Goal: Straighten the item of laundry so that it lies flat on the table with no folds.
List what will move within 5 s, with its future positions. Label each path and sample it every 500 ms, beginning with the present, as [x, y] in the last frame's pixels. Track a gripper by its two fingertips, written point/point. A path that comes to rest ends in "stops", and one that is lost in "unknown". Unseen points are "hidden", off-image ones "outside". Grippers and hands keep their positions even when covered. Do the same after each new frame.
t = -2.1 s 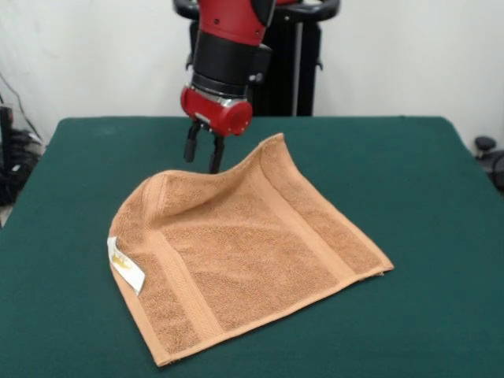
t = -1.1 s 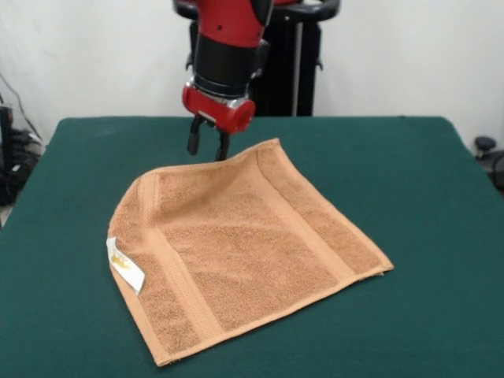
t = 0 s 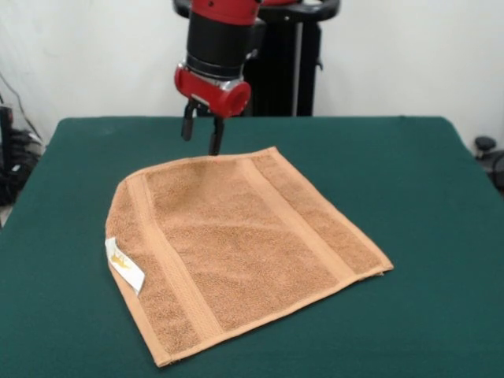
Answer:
gripper: [211, 153]/[192, 142] [215, 146]/[195, 134] [234, 153]/[213, 142] [248, 170]/[227, 160] [254, 184]/[254, 184] [268, 202]/[268, 202] [278, 212]/[278, 212] [285, 215]/[285, 215] stops

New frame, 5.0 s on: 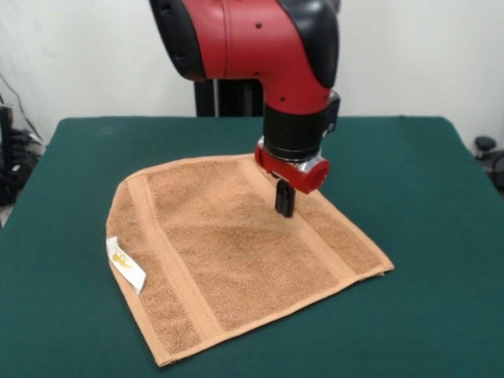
orange towel: [232, 244] [235, 243] [244, 235] [257, 226] [273, 216] [278, 212] stops
gripper: [286, 215]/[286, 215] [290, 211]/[290, 211] [296, 205]/[296, 205] [309, 195]/[309, 195] [335, 184]/[335, 184] [364, 167]/[364, 167] [373, 159]/[373, 159] [359, 155]/[359, 155] [364, 157]/[364, 157] [368, 186]/[368, 186] [370, 198]/[370, 198]

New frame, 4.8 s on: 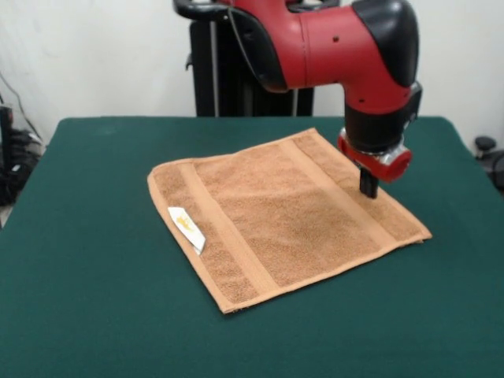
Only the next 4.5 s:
orange towel: [279, 212] [279, 212] [279, 212] [279, 212] [279, 212] [281, 212] [293, 213] [313, 215] [317, 215] [317, 216]
gripper: [370, 197]/[370, 197] [369, 199]/[369, 199] [370, 199]/[370, 199] [370, 199]/[370, 199] [371, 198]/[371, 198] [373, 199]/[373, 199] [378, 199]/[378, 199] [408, 208]/[408, 208] stops

